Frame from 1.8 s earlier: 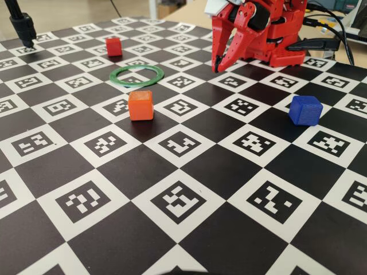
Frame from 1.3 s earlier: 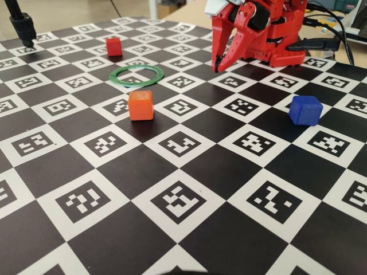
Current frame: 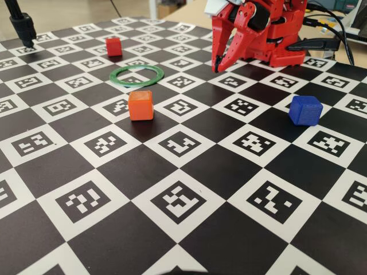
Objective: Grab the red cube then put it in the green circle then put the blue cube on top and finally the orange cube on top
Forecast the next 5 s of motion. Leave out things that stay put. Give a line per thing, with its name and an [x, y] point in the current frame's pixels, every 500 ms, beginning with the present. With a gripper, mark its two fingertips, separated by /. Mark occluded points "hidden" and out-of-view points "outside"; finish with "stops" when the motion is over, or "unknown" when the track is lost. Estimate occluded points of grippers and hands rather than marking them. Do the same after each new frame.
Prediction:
red robot gripper: [220, 70]/[215, 72] [219, 70]/[214, 72] [219, 71]/[214, 72] [228, 53]/[224, 54] outside outside outside outside [84, 27]/[127, 28] [86, 37]/[127, 38] [87, 46]/[127, 46]

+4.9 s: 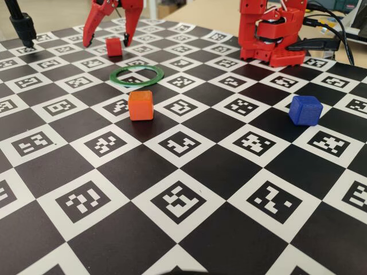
red cube: [114, 47] [114, 47] [114, 47] [114, 47] [115, 47] [116, 47] [118, 34] [119, 14] [115, 4] [119, 6] [128, 17]
red robot gripper: [87, 46]/[127, 46] [87, 47]/[128, 47] [86, 46]/[129, 48] [86, 49]/[130, 52] [94, 51]/[130, 53] [103, 52]/[128, 52] [107, 41]/[128, 40] [108, 22]/[130, 20] [103, 7]/[125, 6] [107, 10]/[129, 8] [116, 24]/[138, 21]

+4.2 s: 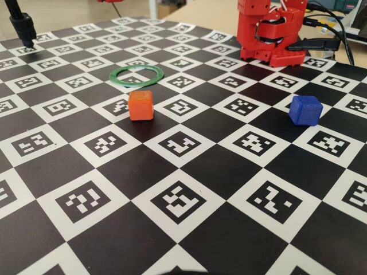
red cube: [114, 0] [123, 11] [132, 21] [135, 37] [133, 47] [134, 54] [139, 64] [139, 67] stops
red robot gripper: [101, 1]/[123, 0] [110, 15]/[132, 13] [120, 30]/[141, 26] [123, 47]/[145, 43] [121, 57]/[142, 53] [122, 64]/[143, 60] [128, 74]/[148, 69] [128, 78]/[149, 72] [122, 78]/[149, 71] [109, 74]/[149, 69] [103, 62]/[152, 59]

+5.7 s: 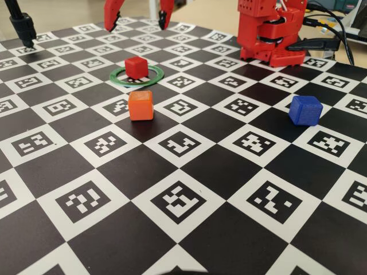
red robot gripper: [110, 30]/[163, 29] [173, 17]/[220, 18] [263, 15]/[296, 19] [292, 24]/[331, 35] [314, 66]/[345, 61] [308, 102]/[337, 88] [291, 119]/[319, 101] [290, 124]/[313, 103] [289, 128]/[308, 105] [299, 133]/[300, 107] [313, 135]/[299, 107]

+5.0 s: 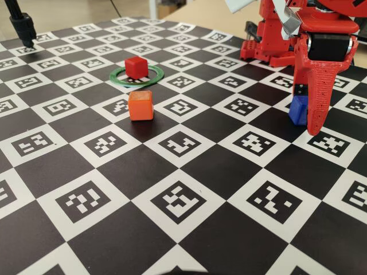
blue cube: [305, 111] [305, 111] [305, 111] [305, 111] [302, 109] [289, 85] [270, 34] [177, 22] [148, 17] [137, 15] [137, 26]
red robot gripper: [313, 135]/[299, 107] [321, 136]/[302, 108] [326, 137]/[302, 109] [324, 136]/[301, 109] [314, 129]/[299, 108] [295, 100]/[290, 85] [272, 49]/[275, 36] [170, 35]/[188, 26] [138, 26]/[160, 21] [126, 22]/[148, 19] [125, 34]/[147, 29]

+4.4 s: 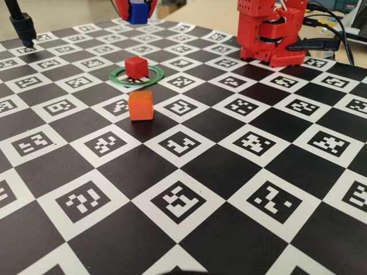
blue cube: [138, 13] [137, 24] [136, 34] [135, 43] [135, 49] stops
red robot gripper: [126, 20]/[149, 17] [125, 32]/[148, 27] [125, 43]/[146, 38] [124, 52]/[146, 46] [124, 58]/[144, 51] [127, 60]/[147, 53] [121, 61]/[148, 53] [118, 57]/[151, 48] [117, 49]/[155, 40] [123, 36]/[165, 27] [115, 43]/[165, 36]

